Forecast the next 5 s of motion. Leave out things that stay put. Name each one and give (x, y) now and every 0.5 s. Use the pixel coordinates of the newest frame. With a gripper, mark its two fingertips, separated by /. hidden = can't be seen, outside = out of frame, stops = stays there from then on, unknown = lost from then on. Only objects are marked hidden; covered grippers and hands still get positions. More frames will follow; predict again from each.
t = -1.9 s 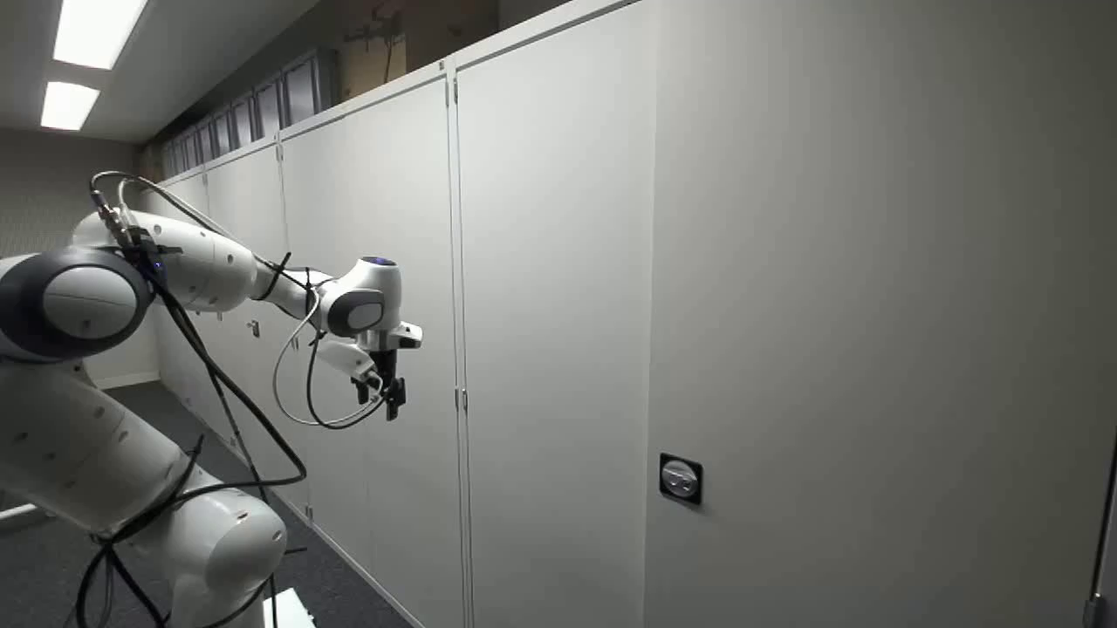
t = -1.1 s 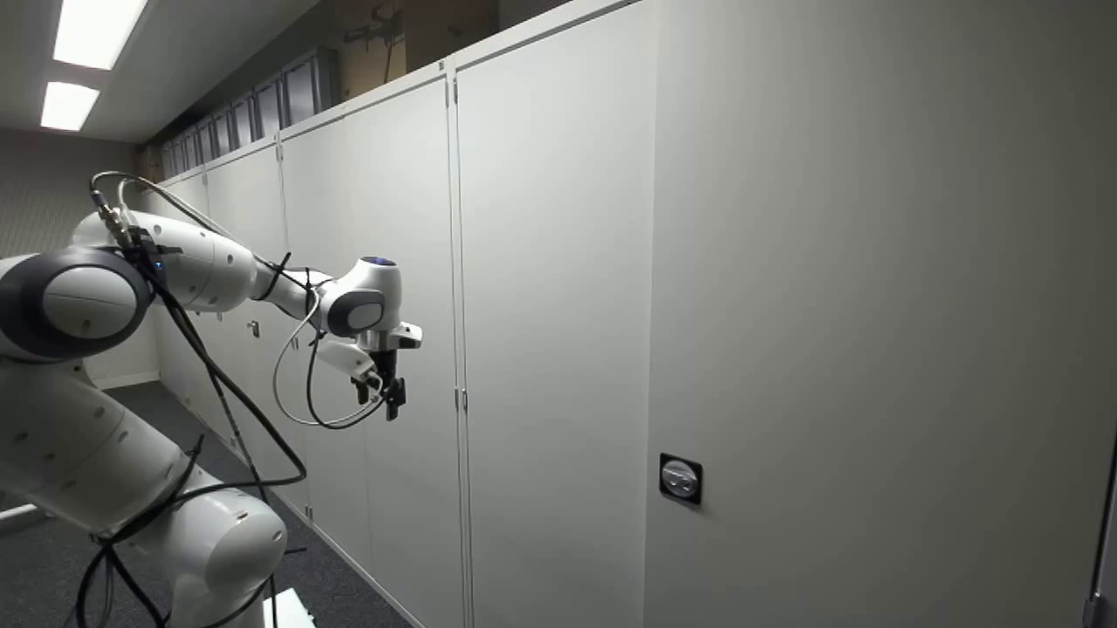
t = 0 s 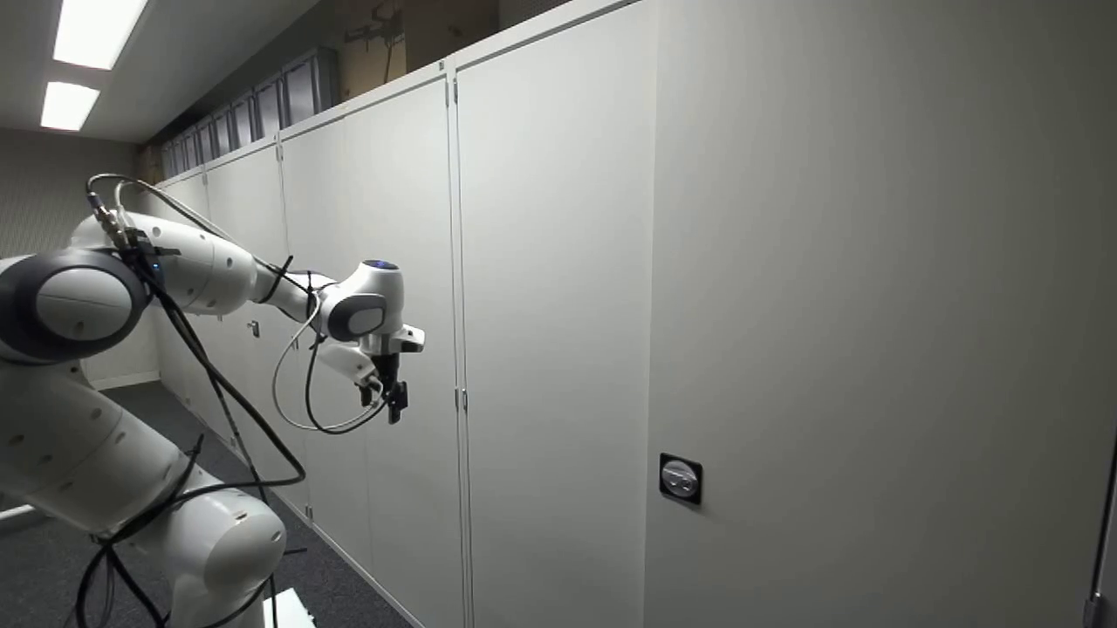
gripper: (396, 422)/(370, 406) (397, 439)/(376, 417) (414, 447)/(400, 418) (439, 445)/(429, 412) (459, 461)/(455, 421) (498, 455)/(496, 410) (520, 456)/(518, 410) (520, 456)/(518, 410) (525, 471)/(525, 421) (557, 493)/(562, 437) (589, 478)/(593, 422)

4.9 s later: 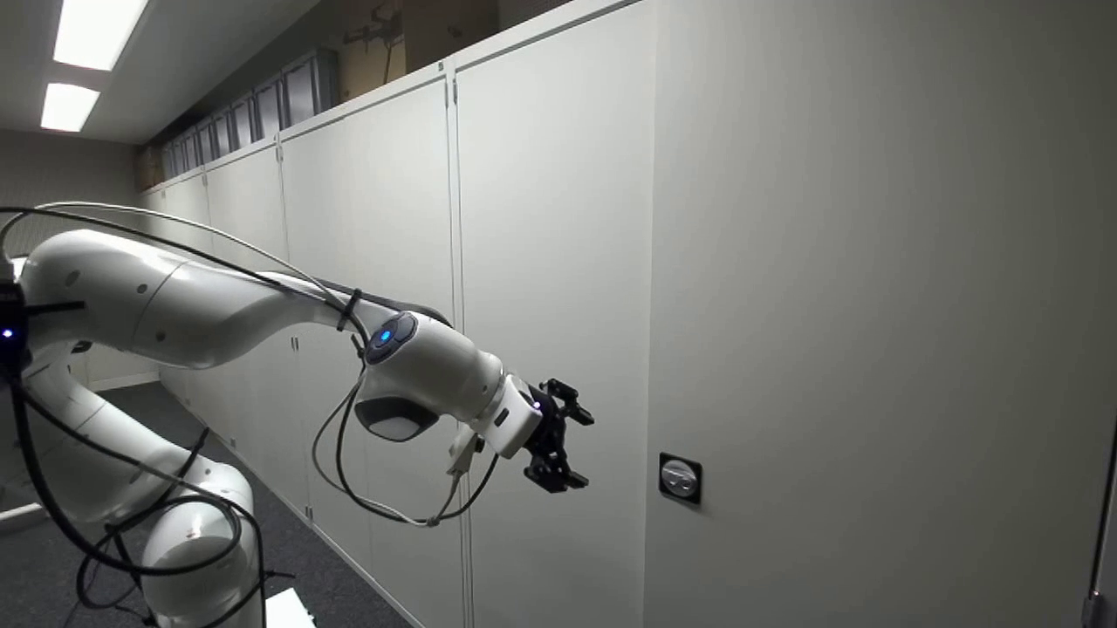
gripper: (587, 481)/(591, 425) (604, 466)/(604, 410) (618, 469)/(614, 414) (637, 486)/(629, 429) (659, 497)/(649, 438) (676, 495)/(664, 435) (683, 490)/(671, 431) (682, 487)/(674, 431) (675, 486)/(671, 430) (672, 493)/(671, 439) (674, 507)/(675, 453)

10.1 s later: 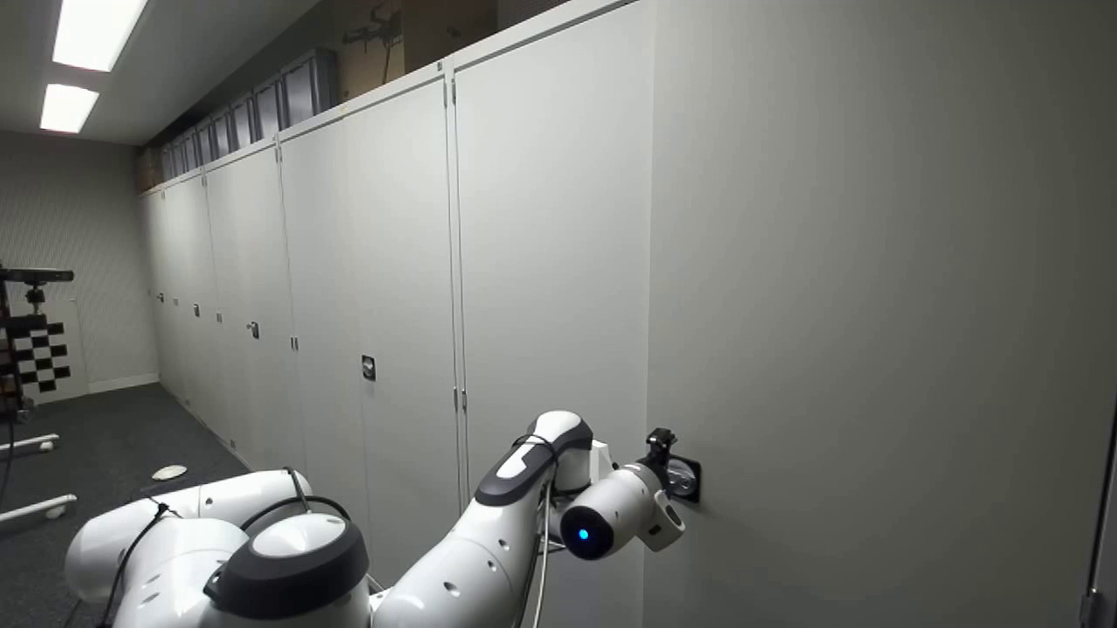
gripper: (673, 486)/(673, 441) (673, 488)/(673, 444) (672, 488)/(673, 444) (665, 488)/(667, 445) (662, 497)/(665, 454) (664, 503)/(668, 460) (672, 511)/(676, 468) (675, 507)/(678, 470) (675, 504)/(678, 466) (677, 498)/(679, 466) (674, 493)/(676, 464)

